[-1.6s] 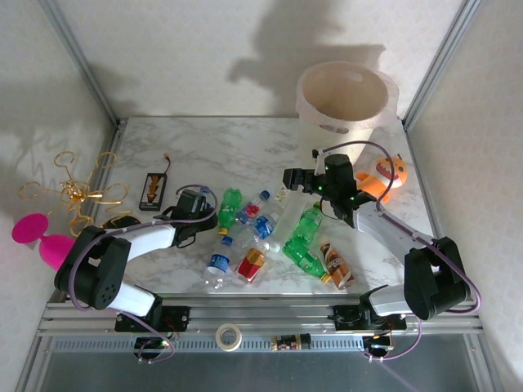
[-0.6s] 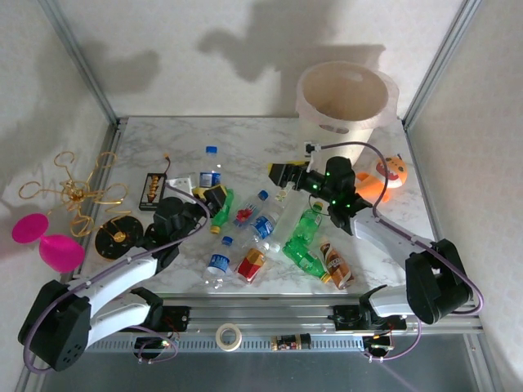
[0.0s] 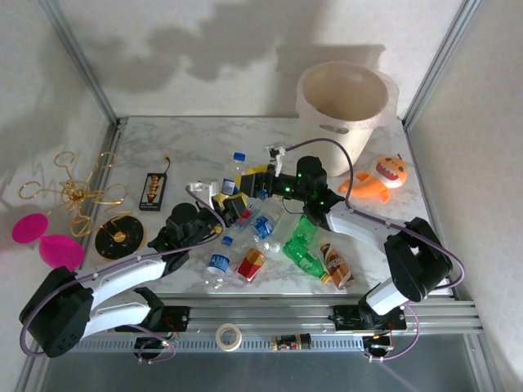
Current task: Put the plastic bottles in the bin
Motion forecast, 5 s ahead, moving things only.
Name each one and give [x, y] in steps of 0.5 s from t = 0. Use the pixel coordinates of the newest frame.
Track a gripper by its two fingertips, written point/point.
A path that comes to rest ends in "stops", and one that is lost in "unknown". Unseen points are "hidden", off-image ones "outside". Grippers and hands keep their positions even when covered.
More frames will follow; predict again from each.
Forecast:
clear bottle with blue label and cap: [230, 182] [248, 170] [266, 157] [280, 147] hidden hidden hidden hidden hidden hidden hidden
robot's left gripper: [229, 191]/[243, 194] [234, 194]/[247, 198] [221, 188]/[245, 192] [195, 193]/[219, 187] [208, 195]/[230, 187] [218, 192]/[238, 182] [215, 180]/[236, 170] [212, 184]/[234, 175] [215, 187]/[238, 181] [217, 196]/[241, 191] [221, 200]/[244, 197]
robot's right gripper: [235, 179]/[247, 173] [234, 180]/[241, 176] [239, 175]/[247, 173] [288, 125]/[301, 124] [337, 69]/[354, 71] [337, 75]/[353, 77] [331, 67]/[362, 71] [329, 74]/[362, 77] [304, 153]/[333, 151] [298, 204]/[326, 208] [319, 241]/[346, 248]

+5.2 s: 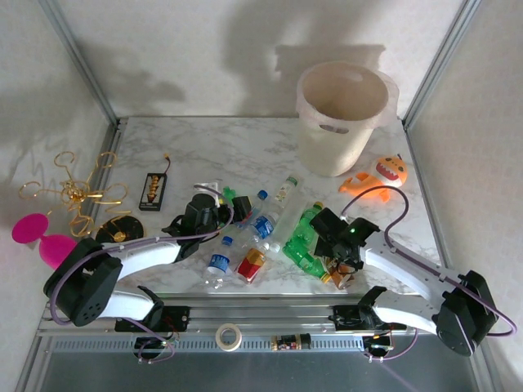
brown coffee bottle: [337, 265] [335, 267] [333, 268] [332, 262] [330, 232] [328, 155] [335, 87] [343, 64] hidden hidden hidden
green bottle with yellow cap: [306, 260] [301, 262] [296, 263] stops
robot's left gripper: [222, 201]/[246, 198] [222, 199]/[245, 197] [219, 200]/[242, 197] [211, 200]/[235, 195] [196, 193]/[218, 185] [186, 200]/[208, 190] [180, 202]/[203, 193] [179, 203]/[202, 194] [178, 206]/[201, 196] [180, 208]/[203, 199] [192, 209]/[214, 203]
robot's right gripper: [325, 250]/[352, 258] [322, 256]/[348, 263] [322, 262]/[346, 268] [323, 261]/[340, 266] [322, 230]/[338, 237] [314, 153]/[330, 158] [332, 70]/[346, 76] [332, 69]/[346, 75] [325, 66]/[350, 77] [330, 66]/[360, 74] [306, 118]/[334, 119]

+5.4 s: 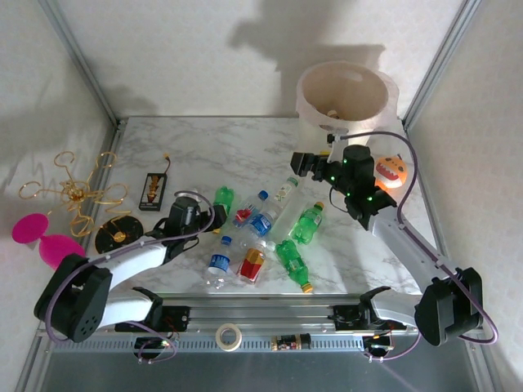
green bottle with yellow cap: [221, 208] [221, 208] [222, 204] [222, 200] [233, 186] [245, 174] [256, 182] [258, 183] [264, 181] [298, 157] [328, 98]
robot's left gripper: [200, 215]/[221, 210] [209, 214]/[227, 210] [213, 209]/[229, 206] [213, 205]/[227, 202] [216, 178]/[229, 176] [240, 179]/[251, 182] [250, 187]/[262, 192] [251, 188]/[262, 193] [240, 181]/[262, 188] [205, 178]/[230, 173] [196, 190]/[220, 180]
robot's right gripper: [295, 154]/[319, 154] [291, 159]/[315, 159] [296, 161]/[322, 161] [294, 170]/[319, 170] [287, 172]/[309, 171] [266, 172]/[281, 168] [257, 175]/[268, 172] [257, 174]/[264, 173] [262, 172]/[270, 171] [297, 148]/[309, 148] [327, 84]/[343, 85]

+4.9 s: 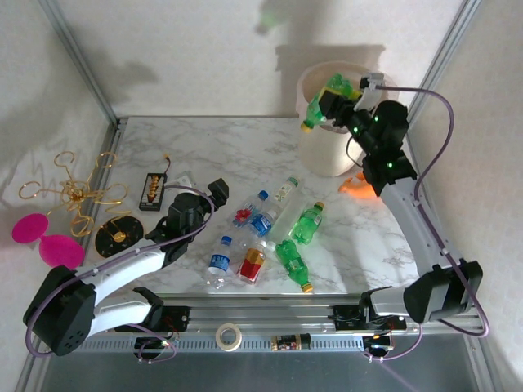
green bottle with yellow cap: [327, 101] [334, 82] [347, 70] [364, 59] hidden hidden hidden hidden hidden hidden hidden
clear bottle with blue label and cap: [219, 263] [219, 263] [219, 263] [219, 263] [219, 263] [219, 263] [219, 263] [219, 263] [216, 250] [210, 218] [239, 176]
cream bin with liner: [342, 117] [345, 114] [350, 111] stops
robot's left gripper: [196, 190]/[219, 180] [200, 195]/[222, 185] [197, 196]/[219, 185] [196, 198]/[218, 187] [192, 200]/[215, 189] [193, 208]/[217, 200] [200, 241]/[224, 234] [206, 264]/[230, 261] [204, 271]/[220, 269] [198, 244]/[212, 240] [234, 188]/[248, 187]
robot's right gripper: [325, 90]/[340, 91] [328, 68]/[343, 71] [345, 57]/[359, 62] [362, 53]/[375, 59] [358, 58]/[378, 69] [352, 90]/[376, 100] [328, 159]/[350, 169] [312, 195]/[332, 205] [311, 192]/[331, 202] [307, 185]/[328, 193] [289, 168]/[305, 170]

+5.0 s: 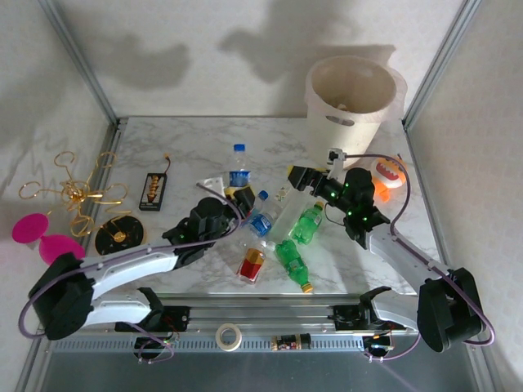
clear bottle with blue label and cap: [239, 176] [270, 175] [275, 181] [282, 177] [307, 147] [347, 88] [363, 70] [359, 96] [359, 107] stops
robot's left gripper: [235, 188]/[249, 187] [264, 184]/[277, 188] [271, 192]/[283, 197] [267, 190]/[285, 197] [225, 186]/[249, 182] [202, 205]/[223, 194] [199, 208]/[220, 196] [198, 208]/[219, 196] [199, 207]/[220, 196] [204, 196]/[225, 188] [215, 198]/[235, 191]
robot's right gripper: [289, 168]/[305, 170] [281, 172]/[295, 169] [271, 176]/[280, 174] [273, 175]/[280, 174] [299, 146]/[310, 147] [347, 71]/[360, 75] [353, 57]/[366, 62] [344, 66]/[366, 74] [356, 54]/[380, 62] [324, 124]/[349, 130] [311, 193]/[333, 203]

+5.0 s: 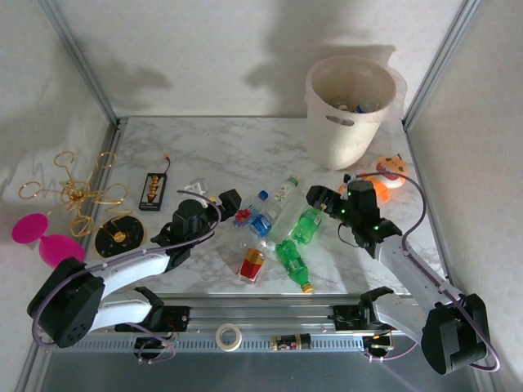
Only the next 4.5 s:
green bottle with yellow cap: [308, 224] [308, 224] [311, 223] [317, 221] [323, 220] [317, 212] [308, 173] [325, 103] [349, 82] [352, 88]
robot's left gripper: [215, 198]/[235, 191] [217, 197]/[238, 190] [217, 197]/[238, 190] [217, 198]/[237, 191] [216, 199]/[237, 191] [215, 200]/[236, 192] [215, 200]/[235, 192] [214, 198]/[234, 190] [210, 200]/[230, 192] [203, 202]/[223, 194]
robot's right gripper: [311, 192]/[333, 202] [306, 214]/[328, 226] [304, 222]/[326, 234] [309, 227]/[330, 237] [314, 230]/[330, 236] [309, 223]/[324, 229] [299, 188]/[313, 191] [312, 122]/[330, 123] [346, 86]/[364, 90] [343, 86]/[361, 91]

